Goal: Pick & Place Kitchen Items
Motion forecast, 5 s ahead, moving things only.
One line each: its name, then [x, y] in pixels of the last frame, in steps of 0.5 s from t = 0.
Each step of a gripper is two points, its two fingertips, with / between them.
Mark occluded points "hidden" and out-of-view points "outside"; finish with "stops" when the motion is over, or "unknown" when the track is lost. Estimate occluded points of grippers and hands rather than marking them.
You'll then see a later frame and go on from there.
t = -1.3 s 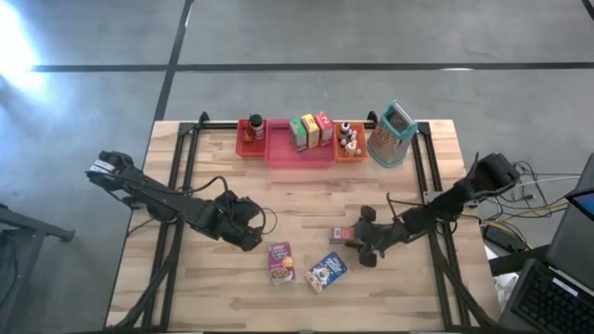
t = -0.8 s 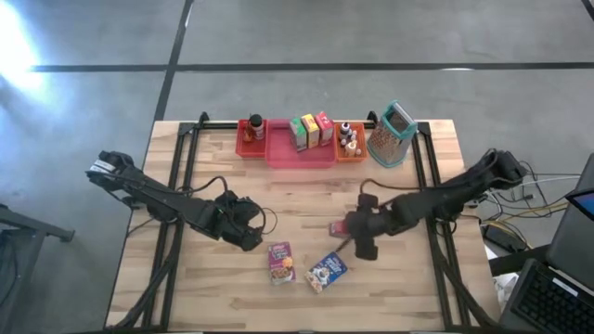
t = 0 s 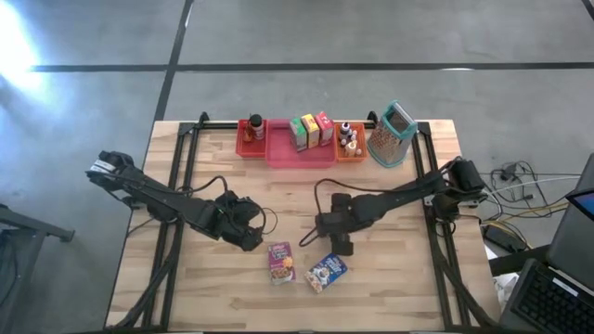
red-lidded spice container: hidden hidden hidden [329, 227] [329, 227] [329, 227] [329, 227] [329, 227] [329, 227] [330, 227] [321, 218]
robot's left gripper: [249, 207]/[262, 227] [249, 207]/[262, 227] [250, 204]/[264, 223] [262, 201]/[275, 221] [293, 206]/[298, 232] [300, 204]/[303, 229] [311, 206]/[313, 230] [324, 213]/[325, 236] [326, 217]/[327, 236] [326, 220]/[327, 232] [317, 212]/[319, 224]
robot's right gripper: [333, 234]/[333, 220] [333, 236]/[333, 220] [335, 238]/[335, 217] [355, 234]/[357, 216] [379, 226]/[381, 213] [380, 216]/[382, 205] [375, 214]/[376, 205] stops

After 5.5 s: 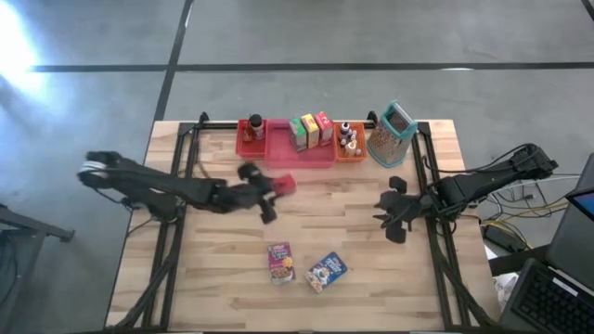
red-lidded spice container: [284, 186] [266, 162] [250, 140] [252, 137] [253, 138] [254, 139] stops
robot's left gripper: [280, 180]/[285, 192] [251, 153]/[259, 162] [244, 139]/[253, 147] [247, 136]/[256, 144] [249, 134]/[257, 141] [248, 138]/[256, 145] [249, 142]/[258, 149] [249, 140]/[260, 149] [241, 135]/[251, 144] [248, 146]/[256, 159] [260, 179]/[267, 195]
robot's right gripper: [374, 216]/[374, 208] [372, 215]/[373, 205] [370, 217]/[371, 205] [370, 215]/[371, 204] [370, 213]/[370, 205] [370, 212]/[370, 206] [370, 210]/[370, 207] [369, 210]/[370, 205] [369, 211]/[370, 203] [368, 212]/[369, 202] [377, 206]/[378, 193]

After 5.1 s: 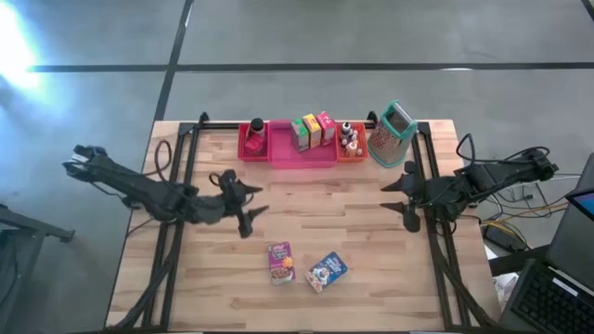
robot's left gripper: [263, 187]/[269, 204] [270, 217]/[274, 234] [276, 225]/[281, 241] [279, 229]/[284, 244] [297, 245]/[303, 261] [315, 258]/[319, 276] [322, 253]/[327, 271] [302, 240]/[309, 257] [293, 234]/[301, 251] [280, 232]/[291, 246] [254, 222]/[269, 231]
robot's right gripper: [380, 205]/[381, 191] [381, 205]/[382, 189] [380, 207]/[381, 188] [371, 219]/[371, 198] [368, 250]/[365, 233] [368, 249]/[365, 233] [369, 249]/[366, 232] [385, 211]/[386, 196] [410, 185]/[410, 173] [421, 178]/[419, 165] [421, 179]/[419, 164]

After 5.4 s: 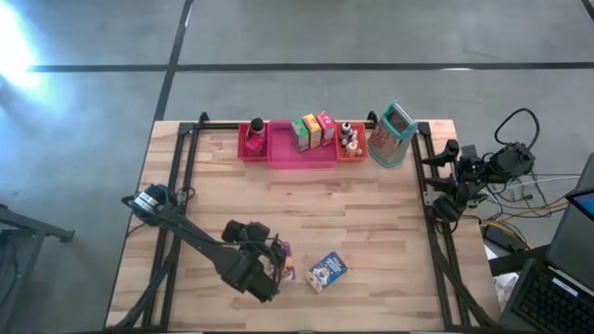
robot's left gripper: [259, 223]/[277, 232] [257, 221]/[279, 234] [262, 229]/[286, 235] [262, 251]/[286, 249] [270, 258]/[295, 255] [262, 259]/[288, 252] [262, 254]/[286, 247] [264, 249]/[288, 243] stops

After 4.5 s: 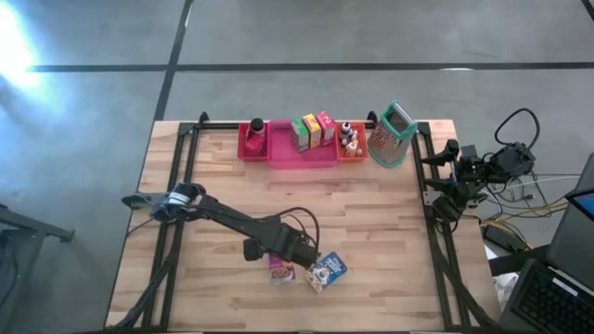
purple cereal box: [281, 263] [281, 263] [281, 263] [281, 263] [280, 263] [281, 258] [282, 249] [283, 237] [283, 225] [277, 228] [274, 229]
robot's left gripper: [263, 247]/[287, 242] [265, 248]/[289, 243] [265, 249]/[290, 245] [267, 255]/[290, 250] [266, 255]/[290, 250] [267, 255]/[288, 250] [271, 241]/[292, 240] [276, 223]/[296, 228] [279, 210]/[299, 221] [273, 212]/[292, 224] [271, 211]/[289, 223]

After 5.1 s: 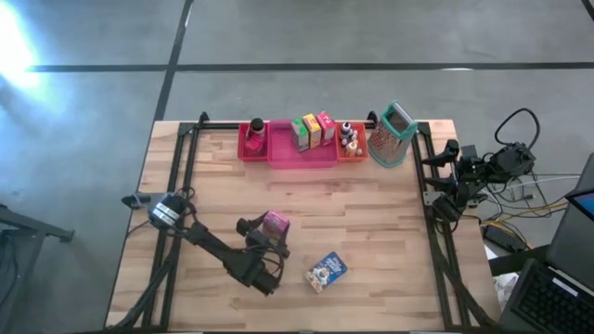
robot's left gripper: [270, 211]/[289, 224] [270, 215]/[290, 229] [270, 216]/[291, 232] [266, 208]/[288, 225] [271, 212]/[289, 232] [269, 204]/[289, 223] [279, 221]/[294, 244] [284, 240]/[288, 268] [284, 257]/[281, 287] [272, 222]/[270, 250] [269, 206]/[262, 231]

